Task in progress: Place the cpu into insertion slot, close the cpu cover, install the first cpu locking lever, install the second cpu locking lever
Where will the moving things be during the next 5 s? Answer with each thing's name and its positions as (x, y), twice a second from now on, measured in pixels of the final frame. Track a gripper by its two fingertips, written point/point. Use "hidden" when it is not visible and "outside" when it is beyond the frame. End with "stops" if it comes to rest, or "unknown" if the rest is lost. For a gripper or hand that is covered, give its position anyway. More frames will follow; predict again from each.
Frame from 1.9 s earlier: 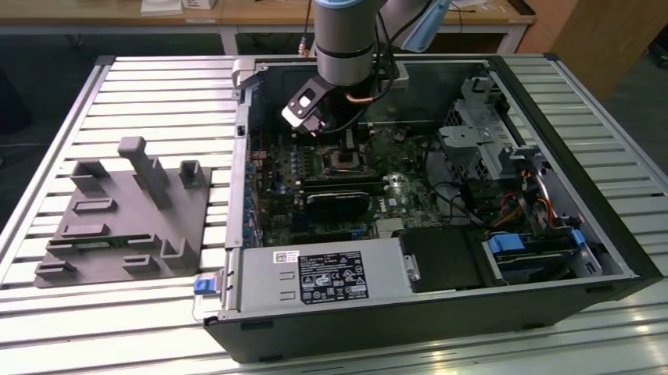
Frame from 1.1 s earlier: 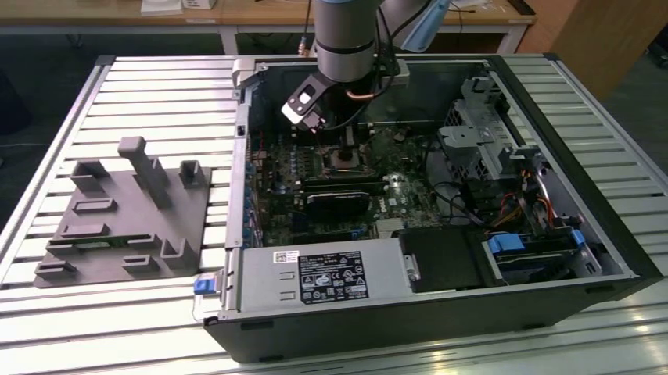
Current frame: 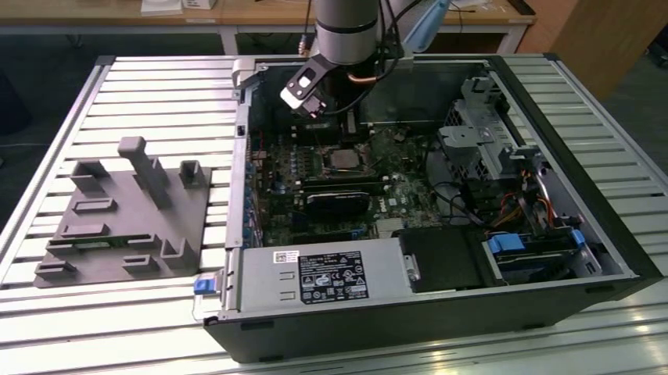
gripper: (348, 153)/(348, 153) (349, 148)/(349, 148) (349, 147)/(349, 146) (349, 147)/(349, 146) (349, 146)/(349, 146) (350, 144)/(350, 144) (350, 140)/(350, 140) (350, 139)/(350, 139) (354, 139)/(354, 139) (363, 138)/(363, 138) (373, 138)/(373, 138)

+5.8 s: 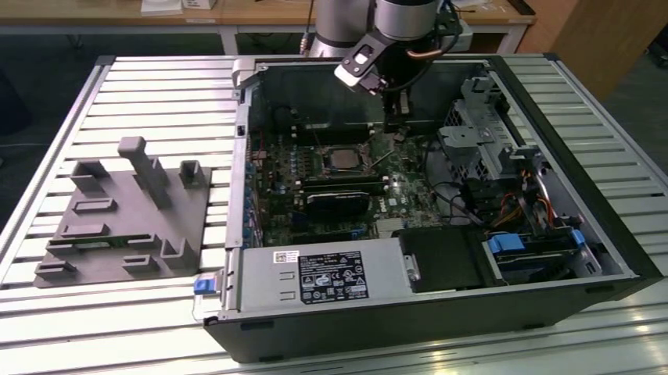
gripper: (389, 137)/(389, 137) (398, 136)/(398, 136) (404, 136)/(404, 136) (405, 138)/(405, 138) (405, 142)/(405, 141) (405, 144)/(405, 144) (405, 144)/(405, 144) (399, 145)/(399, 145) (393, 146)/(393, 146) stops

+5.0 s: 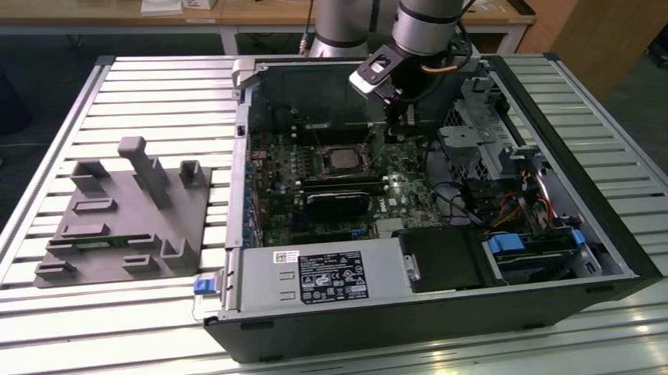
metal CPU socket cover: (374, 142) (369, 141) (364, 141) (350, 147) (344, 157) stops
gripper: (389, 147)/(388, 146) (383, 147)/(383, 147) (376, 148)/(376, 147) (370, 148)/(370, 148) (366, 148)/(366, 148) (364, 149)/(363, 149) (359, 151)/(358, 151) (355, 155)/(354, 154) (352, 158)/(352, 158) stops

